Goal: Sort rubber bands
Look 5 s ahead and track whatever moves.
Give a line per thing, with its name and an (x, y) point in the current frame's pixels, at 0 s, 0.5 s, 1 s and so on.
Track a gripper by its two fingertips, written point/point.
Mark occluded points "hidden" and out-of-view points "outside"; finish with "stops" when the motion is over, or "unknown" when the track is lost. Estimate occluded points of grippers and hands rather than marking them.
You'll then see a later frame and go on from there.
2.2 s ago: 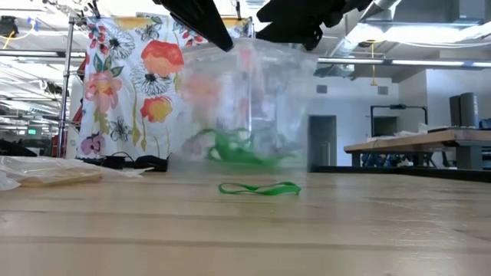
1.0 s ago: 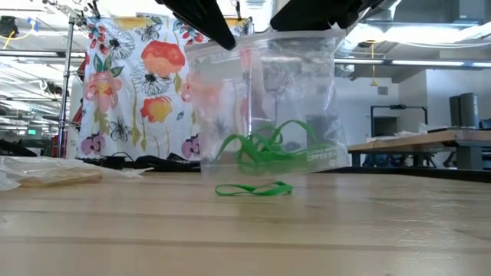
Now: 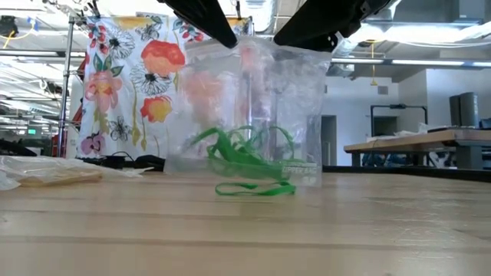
clear zipper bag of green rubber bands: (247, 111) (257, 108) (274, 100) (270, 100) (260, 101) (258, 105) (260, 111) (255, 116) (246, 119) (237, 123) (254, 119)
green rubber band: (255, 189) (255, 190) (254, 190) (254, 190) (254, 190) (254, 190) (254, 190) (254, 190) (254, 190) (254, 190) (267, 131)
robot's left gripper: (232, 43)/(232, 43) (244, 41)/(244, 41) (249, 37)/(249, 37) (248, 39)/(248, 38) (248, 37)/(248, 36) (246, 37)/(246, 37) (236, 52)/(236, 52) (230, 66)/(230, 66) stops
robot's right gripper: (274, 45)/(273, 58) (266, 57)/(264, 68) (261, 45)/(259, 59) (256, 32)/(255, 47) (258, 55)/(258, 65) (258, 56)/(258, 65) (275, 35)/(268, 48) outside (285, 140)/(271, 139) (277, 184)/(267, 177) (288, 171)/(287, 171)

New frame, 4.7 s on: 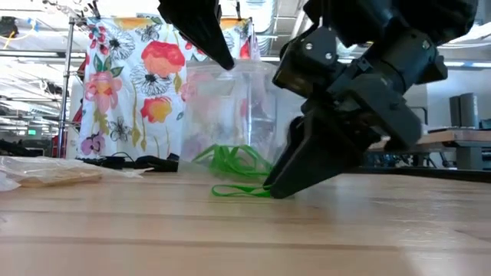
clear zipper bag of green rubber bands: (244, 122) (260, 117) (253, 120) (254, 120) (255, 120) (247, 121) (228, 124) (242, 123) (239, 125) (238, 125) (242, 122)
green rubber band: (254, 191) (276, 91) (276, 55) (270, 47) (264, 39) (263, 46) (268, 72) (264, 67) (267, 80) (272, 88) (272, 80)
robot's right gripper: (279, 215)/(272, 207) (292, 97)/(292, 97) (286, 58)/(286, 58) (272, 57)/(272, 57) (270, 31)/(270, 31) (272, 53)/(272, 53) (273, 83)/(273, 83) (262, 65)/(262, 65) (279, 95)/(279, 95) (275, 93)/(274, 94) (274, 70)/(274, 75)

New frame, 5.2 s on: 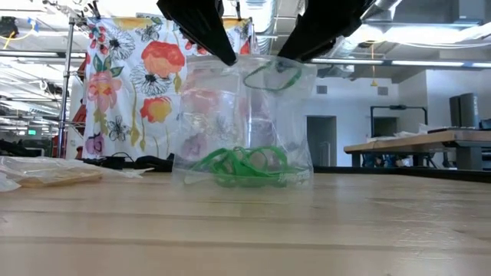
clear zipper bag of green rubber bands: (244, 121) (252, 118) (278, 105) (278, 105) (270, 109) (265, 114) (264, 116) (267, 113) (268, 106) (266, 104) (259, 100)
green rubber band: (272, 77) (272, 157) (298, 146) (299, 147) (286, 155) (280, 158) (278, 159) (281, 156) (280, 148) (276, 146) (265, 140)
robot's left gripper: (231, 62)/(231, 62) (230, 62)/(230, 62) (252, 41)/(252, 41) (242, 52)/(242, 51) (243, 48)/(242, 48) (240, 50)/(240, 50) (241, 50)/(241, 49) (231, 61)/(228, 54) (230, 61)/(226, 55) (232, 55)/(232, 55) (233, 56)/(233, 56)
robot's right gripper: (278, 62)/(276, 68) (314, 37)/(310, 43) (342, 41)/(335, 52) outside (262, 28)/(261, 37) (252, 53)/(250, 61) (256, 68)/(256, 69) (262, 61)/(262, 61) (263, 56)/(263, 56) (261, 52)/(261, 52) (254, 53)/(254, 54)

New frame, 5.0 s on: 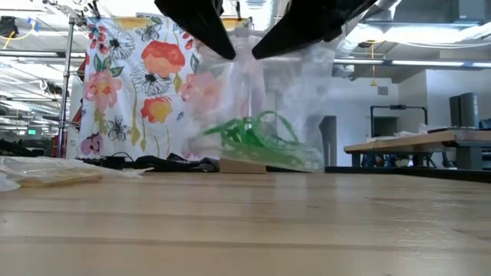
clear zipper bag of green rubber bands: (259, 100) (275, 123) (299, 126) (310, 123) (314, 122) (312, 124) (307, 126) (305, 128) (308, 127) (326, 112) (348, 95)
green rubber band: (265, 140) (284, 160) (309, 166) (320, 164) (325, 163) (321, 164) (316, 167) (315, 169) (317, 167) (332, 155) (350, 139)
robot's left gripper: (233, 56)/(233, 56) (234, 98)/(234, 98) (250, 89)/(250, 89) (266, 77)/(266, 77) (265, 77)/(265, 77) (266, 76)/(266, 76) (261, 80)/(261, 80) (248, 87)/(248, 87) (254, 81)/(254, 81) (224, 41)/(223, 45) outside
robot's right gripper: (254, 53)/(254, 54) (259, 38)/(254, 46) (271, 59)/(262, 63) (263, 51)/(259, 55) (266, 56)/(264, 57) (267, 58)/(266, 59) (271, 63)/(270, 63) (272, 67)/(272, 67) (275, 66)/(274, 66) (307, 41)/(306, 41) (327, 23)/(327, 23)

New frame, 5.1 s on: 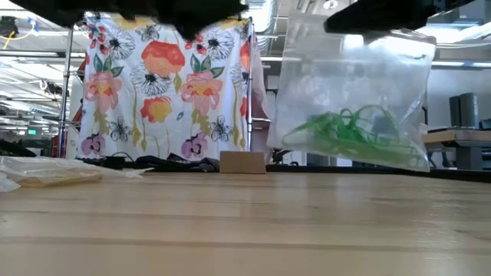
clear zipper bag of green rubber bands: (352, 91) (348, 84) (343, 86) (343, 86) (342, 87) (342, 87) (342, 84) (343, 80) (343, 77) (340, 80) (338, 82)
green rubber band: (354, 136) (348, 126) (342, 129) (343, 129) (343, 128) (344, 128) (344, 124) (344, 121) (344, 118) (341, 121) (339, 123)
robot's left gripper: (249, 8)/outside (306, 14)/outside (308, 18)/(313, 8) (309, 17)/(309, 17) (297, 7)/(297, 7) outside (279, 5)/(280, 1) (303, 1)/outside (305, 13)/(314, 4) (305, 19)/(305, 19) (304, 21)/(304, 21)
robot's right gripper: (327, 24)/(326, 25) (324, 16)/(323, 16) (320, 18)/(319, 19) (320, 24)/(319, 24) (319, 25)/(319, 25) (320, 24)/(320, 24) (322, 19)/(321, 19) (319, 10)/(318, 10) (320, 11)/(319, 12) (319, 13)/(316, 16) (336, 6)/(325, 21)

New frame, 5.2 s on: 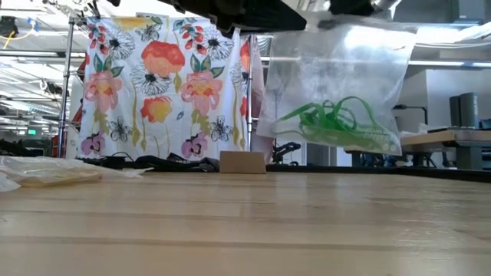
clear zipper bag of green rubber bands: (338, 83) (335, 95) (334, 104) (333, 105) (330, 103) (326, 102) (326, 100) (343, 109) stops
green rubber band: (338, 123) (335, 135) (333, 144) (333, 146) (334, 143) (325, 144) (320, 146) (346, 154) (347, 153) (346, 152) (343, 152)
robot's left gripper: (303, 27)/(303, 27) (300, 44)/(300, 44) (302, 50)/(302, 50) (305, 44)/(305, 44) (305, 44)/(305, 44) (305, 43)/(305, 43) (293, 20)/(293, 20) (291, 19)/(292, 18) (308, 40)/(318, 34) (313, 53)/(326, 45) (316, 55)/(317, 55)
robot's right gripper: (331, 15)/(320, 29) (324, 47)/(316, 52) (324, 48)/(316, 53) (316, 46)/(310, 51) (313, 48)/(312, 49) (322, 55)/(321, 55) (335, 60)/(334, 60) stops

